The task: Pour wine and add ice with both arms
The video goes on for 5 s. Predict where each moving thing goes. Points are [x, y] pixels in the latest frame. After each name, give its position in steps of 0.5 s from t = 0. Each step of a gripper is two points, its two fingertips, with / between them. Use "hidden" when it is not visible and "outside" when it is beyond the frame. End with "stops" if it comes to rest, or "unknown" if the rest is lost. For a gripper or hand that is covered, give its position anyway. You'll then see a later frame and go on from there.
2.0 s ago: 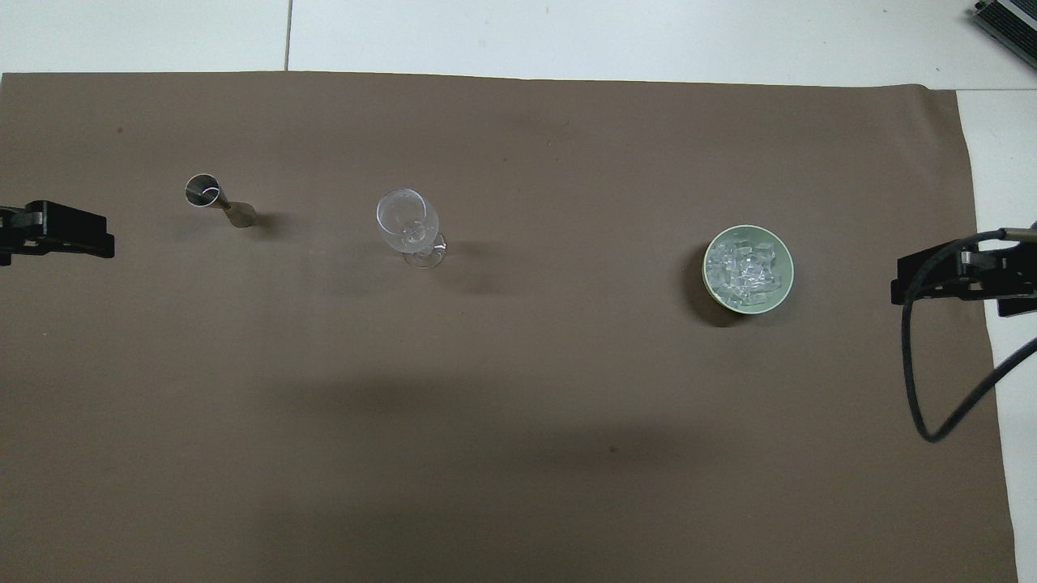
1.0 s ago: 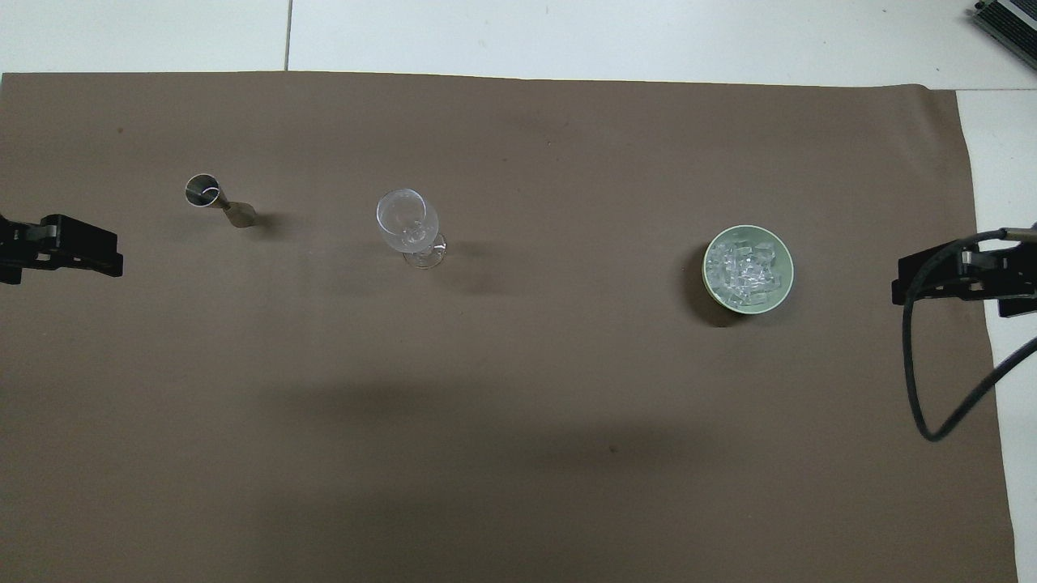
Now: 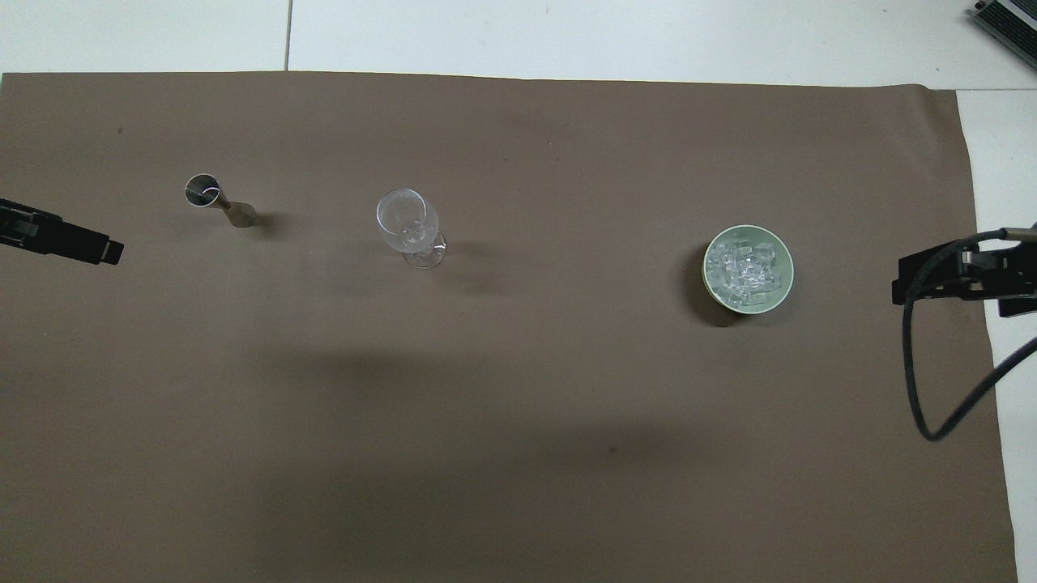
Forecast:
robot's left gripper: [113, 251]/[36, 230] [80, 244]/[37, 216] [94, 243]/[82, 198] [102, 249]/[98, 195] [132, 254]/[130, 195] [175, 251]/[171, 196] [211, 241]/[205, 190] [224, 226]/[216, 179] [227, 218]/[220, 183] [230, 210]/[226, 191] [229, 207]/[226, 195]

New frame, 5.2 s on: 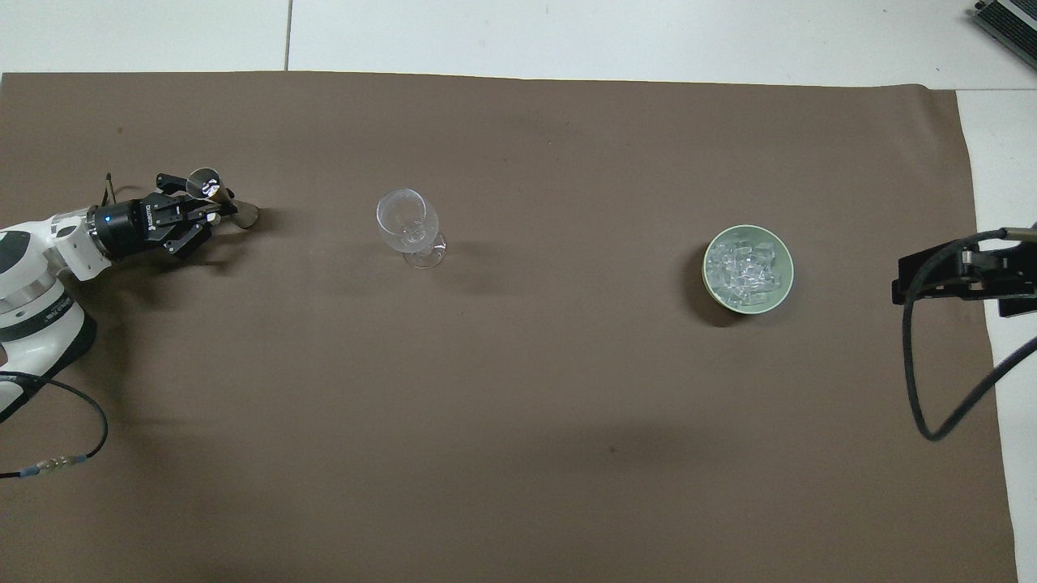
metal jigger: [224, 199] [220, 169] [265, 173] [301, 181] [324, 187] [318, 191] [333, 193] [348, 198] [356, 199] stops
robot's left gripper: [231, 206]/[229, 194] [227, 176]/[225, 162] [272, 180]/[271, 165] [318, 194]/[319, 178] [328, 196]/[329, 181] [320, 204]/[322, 189] [337, 206]/[339, 191] [351, 212]/[353, 197] stops

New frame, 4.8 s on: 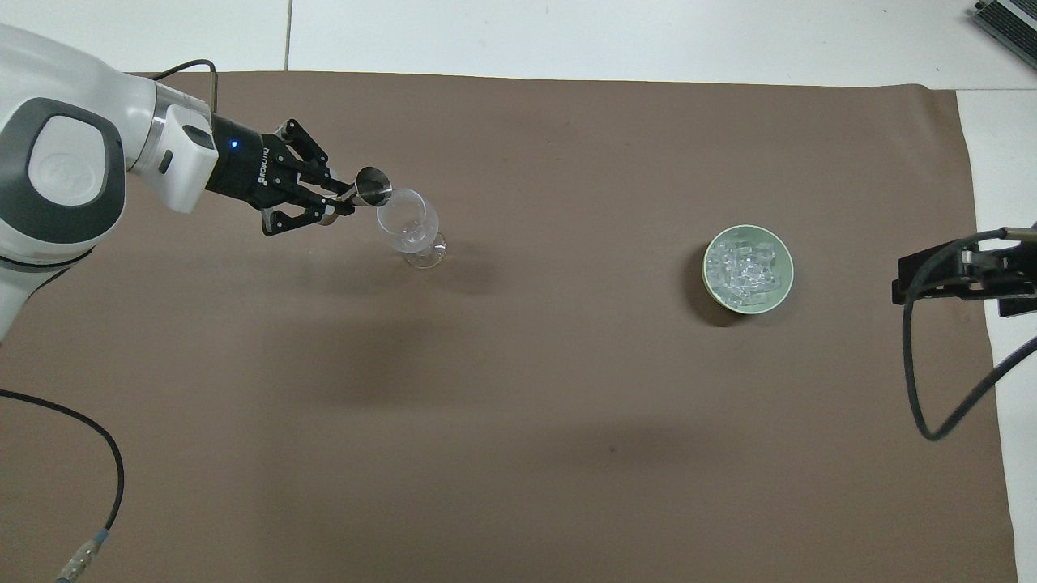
robot's left gripper: [349, 207]/[350, 192] [346, 211]/[347, 196] [347, 215]/[347, 200] [350, 218]/[350, 203] [347, 216]/[347, 201] [343, 216]/[342, 200] [332, 203]/[330, 186] [322, 200]/[321, 183] [324, 195]/[324, 178] [335, 193]/[336, 175] [323, 191]/[321, 173]

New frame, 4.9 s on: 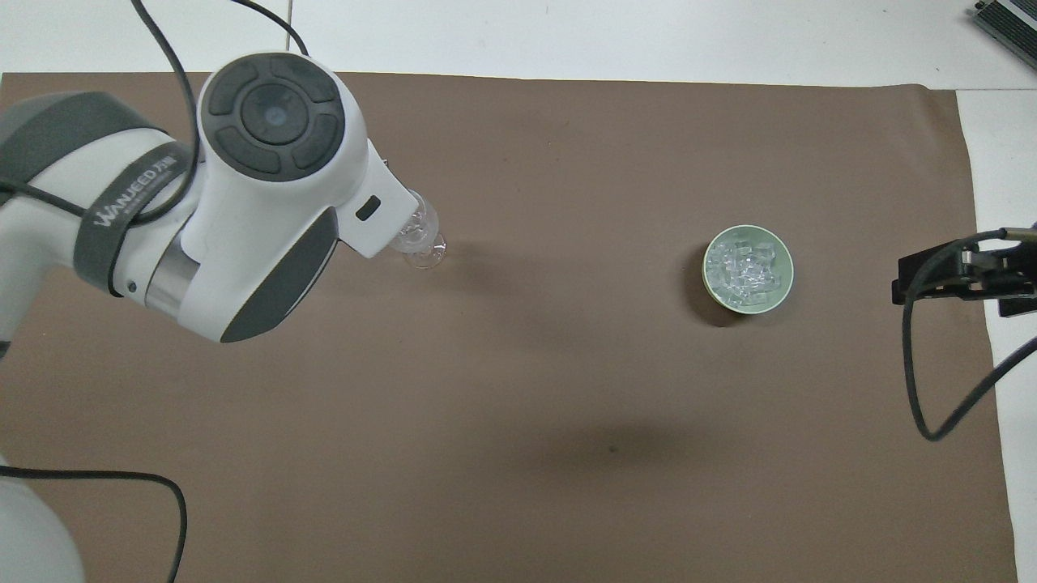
metal jigger: hidden [317, 175] [299, 173] [239, 190] [213, 214] [197, 192] [192, 178] [206, 182] [209, 187] stops
robot's left gripper: [331, 190]/[330, 172] [299, 194]/[296, 177] [286, 188]/[285, 172] [243, 205]/[245, 190] [215, 228]/[217, 215] [177, 209]/[176, 197] [205, 182]/[202, 171] [211, 187]/[207, 175] [219, 195]/[216, 183] [216, 200]/[209, 176] [165, 218]/[156, 175]

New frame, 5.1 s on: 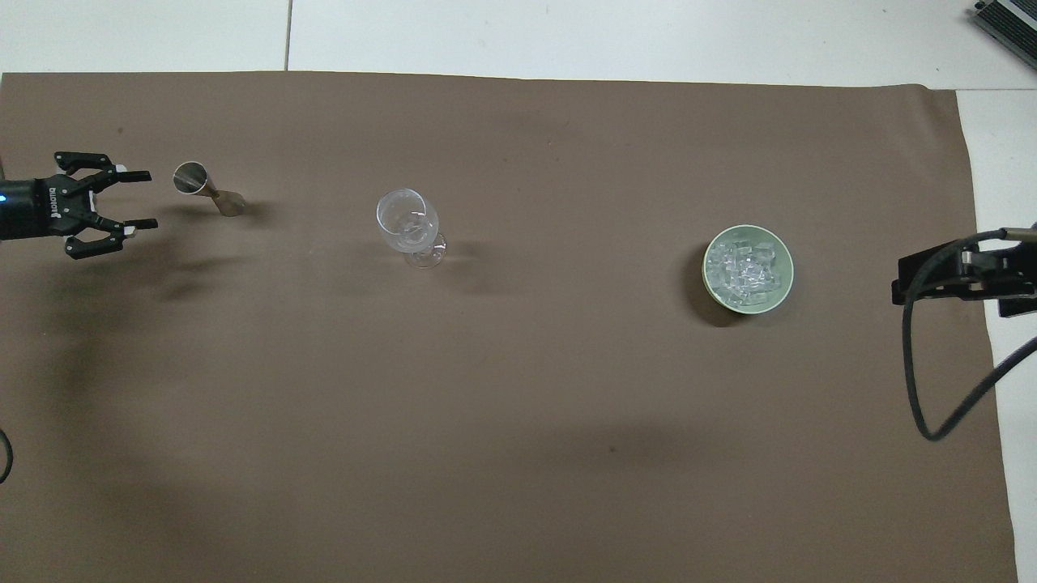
clear ice cube: [741, 264] [741, 264] [741, 264] [741, 264] [741, 264] [741, 264] [741, 264] [741, 264] [739, 264] [750, 245] [747, 215]
robot's left gripper: [155, 220]/[148, 176] [143, 216]/[141, 171] [126, 218]/[106, 174] [172, 236]/[124, 208] [141, 257]/[59, 251] [128, 267]/[38, 260] [118, 269]/[27, 262] [124, 266]/[34, 259] [129, 264]/[42, 256] [121, 262]/[34, 255] [112, 259]/[25, 255]
robot's right gripper: [999, 309]/[899, 297] [1003, 309]/[903, 297] [1001, 277]/[907, 263] [913, 278]/[835, 268] [830, 279]/[765, 272] [791, 273]/[733, 268] [774, 272]/[726, 269] [763, 274]/[732, 272] [755, 275]/[739, 274] [764, 251]/[747, 249] [766, 215]/[746, 212]

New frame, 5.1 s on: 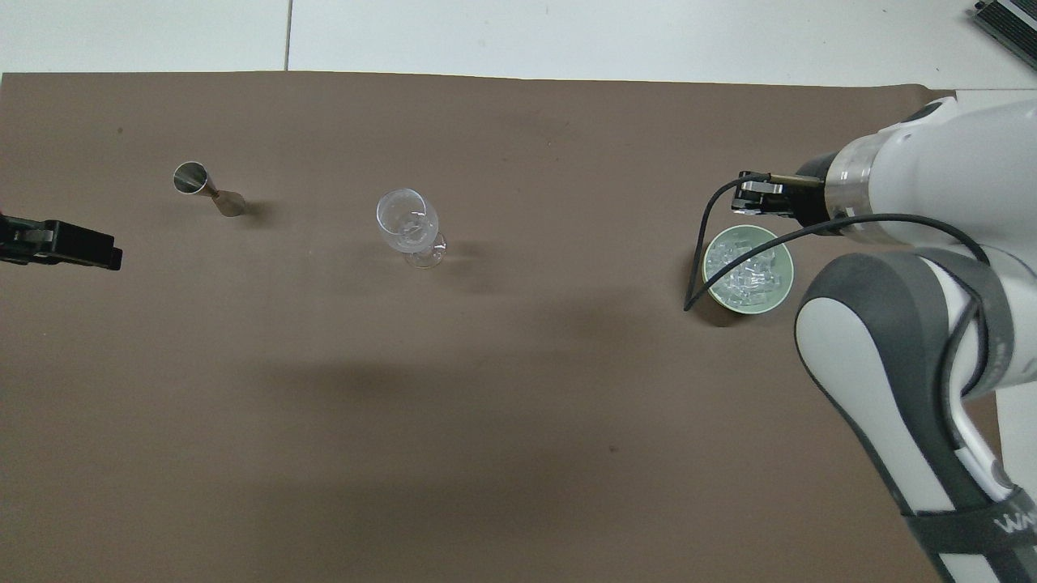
clear ice cube: [745, 209] [577, 173] [465, 162] [399, 183] hidden hidden hidden hidden hidden hidden [413, 232]
robot's left gripper: [112, 258]/[25, 254] [119, 255]/[32, 250] [115, 251]/[29, 248] [120, 252]/[34, 249] [116, 252]/[30, 250] [94, 241]/[3, 238] [96, 226]/[8, 226] [87, 222]/outside stops
robot's right gripper: [752, 207]/[733, 203] [593, 178]/[576, 167] [466, 144]/[448, 129] [411, 189]/[391, 177] [403, 214]/[383, 207] [391, 231]/[371, 227] [400, 221]/[380, 219] [403, 219]/[383, 217] [406, 218]/[382, 215] [416, 215]/[377, 211] [524, 191]/[450, 172]

